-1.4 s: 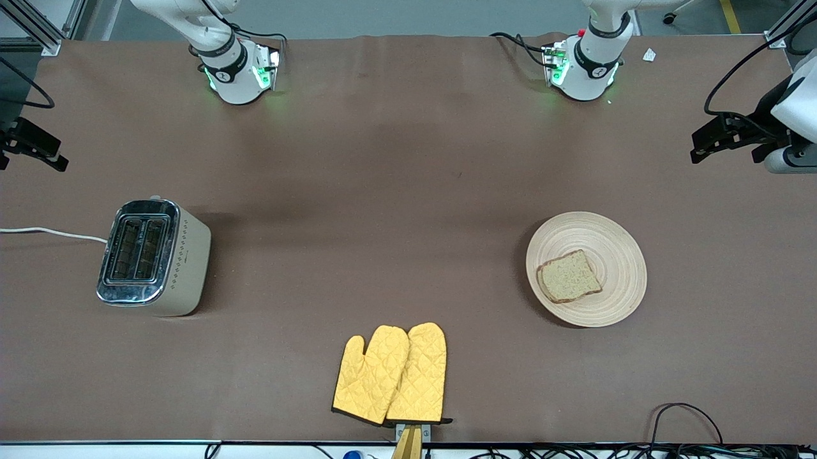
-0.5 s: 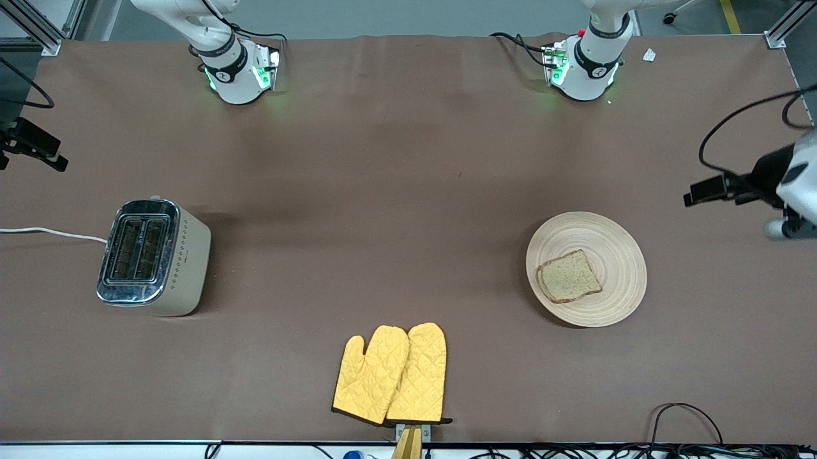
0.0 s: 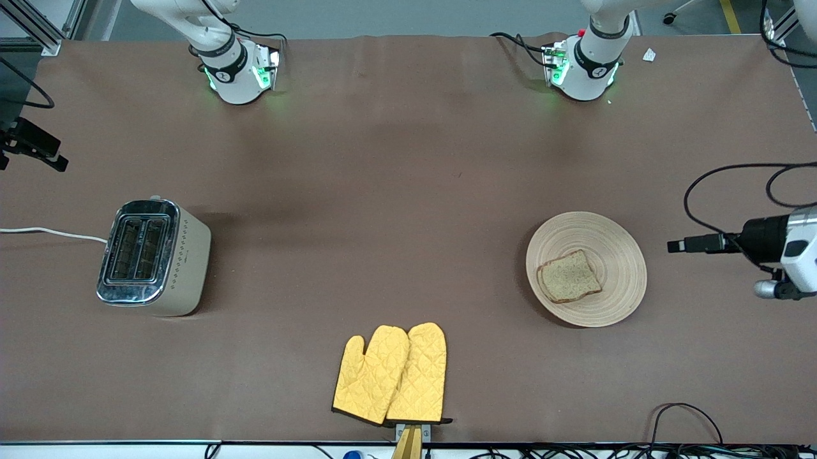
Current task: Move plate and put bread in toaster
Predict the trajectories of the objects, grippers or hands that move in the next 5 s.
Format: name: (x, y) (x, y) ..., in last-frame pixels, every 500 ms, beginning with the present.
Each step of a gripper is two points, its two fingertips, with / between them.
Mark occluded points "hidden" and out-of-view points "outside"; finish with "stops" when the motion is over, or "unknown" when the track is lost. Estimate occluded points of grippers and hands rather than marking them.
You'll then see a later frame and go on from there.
round wooden plate: (586, 269) (586, 269) (586, 269) (586, 269) (586, 270) (556, 272) (487, 271) (412, 257) (402, 250) stops
slice of bread: (569, 277) (569, 277) (569, 277) (569, 277) (569, 278) (538, 279) (468, 277) (393, 262) stops
robot's left gripper: (668, 249)/(694, 249) (638, 274)/(657, 281) (663, 283)/(675, 287) (641, 281)/(647, 283) (632, 277)/(634, 278) (613, 280)/(613, 281) (536, 283)/(537, 285) (454, 266)/(455, 268) (448, 264)/(449, 265) (467, 282)/(480, 286) (548, 304)/(578, 311)
robot's right gripper: (8, 164)/(64, 167) (8, 164)/(64, 167) (8, 164)/(64, 167) (8, 164)/(64, 166) (8, 164)/(64, 166) (8, 164)/(64, 166) (6, 163)/(61, 166) (5, 162)/(60, 165) (9, 160)/(64, 162) (21, 161)/(75, 162) (86, 176)/(137, 177)

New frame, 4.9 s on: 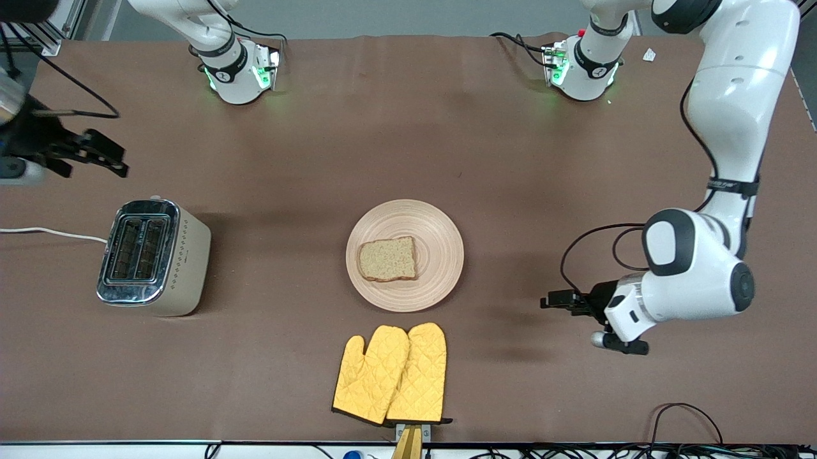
slice of bread: (388, 259) (388, 259) (388, 259) (388, 259) (388, 259) (388, 259) (389, 259) (384, 261) (342, 262) (240, 256) (144, 251)
robot's left gripper: (541, 303)/(569, 311) (586, 261)/(628, 265) (641, 191)/(695, 193) (677, 135)/(737, 135) (690, 117)/(750, 117) (689, 117)/(748, 117) (690, 115)/(750, 115) (691, 118)/(750, 118) (702, 122)/(761, 121) stops
robot's right gripper: (71, 172)/(123, 172) (161, 204)/(209, 207) (244, 237)/(287, 240) (316, 259)/(352, 263) (343, 262)/(366, 265) (351, 257)/(371, 260) (360, 257)/(370, 258) (366, 260)/(368, 260) (327, 255)/(330, 255) (204, 250)/(207, 250) (96, 249)/(99, 248)

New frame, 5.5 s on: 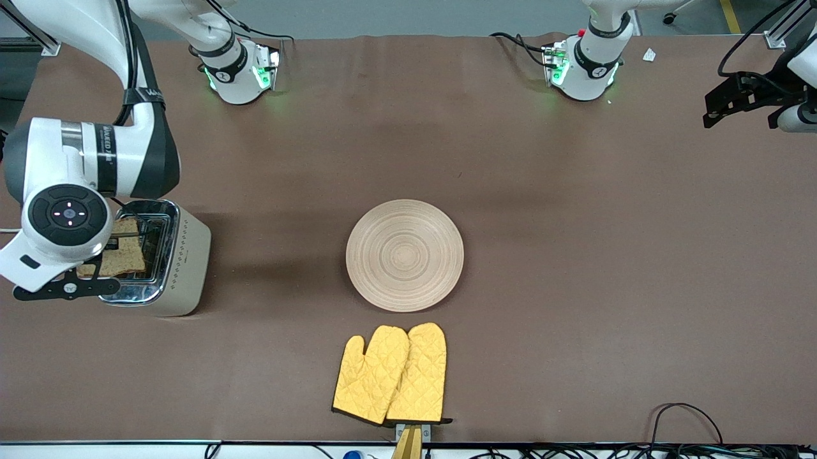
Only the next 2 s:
slice of bread: (115, 247) (129, 249) (143, 254) stops
robot's left gripper: (708, 123)/(767, 124) (712, 123)/(771, 123) (720, 123)/(779, 122) stops
robot's right gripper: (68, 246)/(72, 246) (80, 247)/(82, 247) (103, 253)/(106, 253) (116, 250)/(130, 252) (111, 234)/(158, 243)

